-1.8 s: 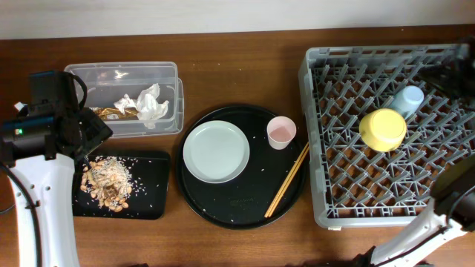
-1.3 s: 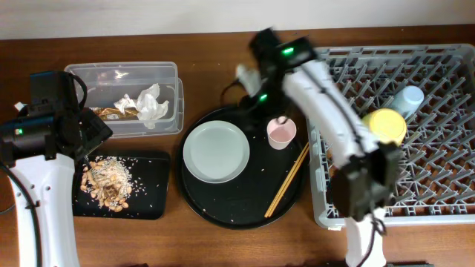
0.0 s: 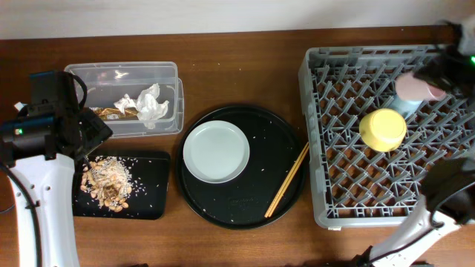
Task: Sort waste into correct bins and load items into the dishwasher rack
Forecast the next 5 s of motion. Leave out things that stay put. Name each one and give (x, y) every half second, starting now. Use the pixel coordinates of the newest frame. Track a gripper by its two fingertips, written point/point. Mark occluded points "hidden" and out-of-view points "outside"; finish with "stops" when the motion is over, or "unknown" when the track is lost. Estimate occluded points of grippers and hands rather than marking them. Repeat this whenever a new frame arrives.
pink cup: (419, 88) (433, 102) (437, 112) (433, 119) (434, 136) stops
robot's right gripper: (414, 77)/(415, 77) (445, 108)/(445, 108) (427, 102)/(427, 102) (441, 117)/(440, 122) outside (441, 130)/(441, 130) (447, 119)/(447, 119) (453, 147)/(453, 147) (316, 108)/(339, 114) (278, 162)/(301, 168) (270, 165)/(292, 171)

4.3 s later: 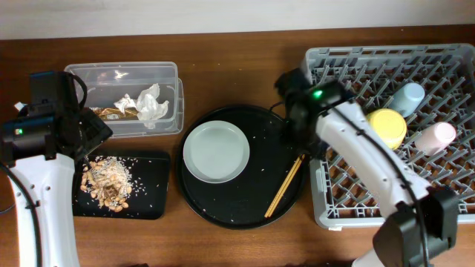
wooden chopstick: (286, 179) (284, 178) (276, 176) (265, 173) (263, 173) (314, 135) (338, 108) hidden hidden hidden hidden
wooden chopstick: (289, 181) (287, 179) (281, 176) (277, 175) (275, 174) (275, 174) (275, 174) (275, 174) (275, 174) (281, 152) (290, 132)
robot's right gripper: (288, 145)/(313, 152) (272, 167)/(294, 173) (259, 157)/(282, 163) (258, 158)/(273, 161) (267, 161)/(268, 161) (309, 97)/(309, 97) (339, 87)/(339, 87) (300, 107)/(329, 108) (273, 151)/(287, 152) (276, 160)/(276, 160) (309, 91)/(309, 91)

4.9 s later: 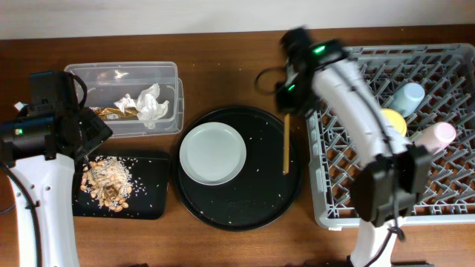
wooden chopstick: (286, 134) (304, 122) (322, 110) stops
pale grey plate: (213, 154) (213, 154) (213, 154) (213, 154) (221, 158) (332, 98) (372, 73) (355, 85) (350, 93) stops
robot's right gripper: (287, 112)/(287, 112) (327, 84)/(343, 83) (253, 120)/(277, 114) (235, 161)/(249, 159) (249, 166)/(249, 166) (393, 83)/(393, 83) (404, 75)/(404, 75) (385, 68)/(386, 68) (346, 96)/(379, 98) (345, 172)/(391, 182) (331, 205)/(377, 217)

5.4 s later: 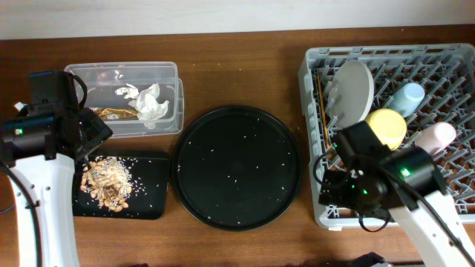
robot's left gripper: (56, 164)/(94, 134) (56, 164)/(94, 134) (56, 164)/(94, 134) (56, 164)/(94, 134) (56, 164)/(94, 134) (56, 164)/(94, 134) (63, 193)/(102, 161) (112, 194)/(147, 179) (125, 178)/(162, 173) (130, 170)/(168, 170) (127, 166)/(167, 168)
robot's right gripper: (328, 194)/(372, 205) (354, 173)/(388, 185) (343, 156)/(376, 160) (333, 161)/(370, 159) stops

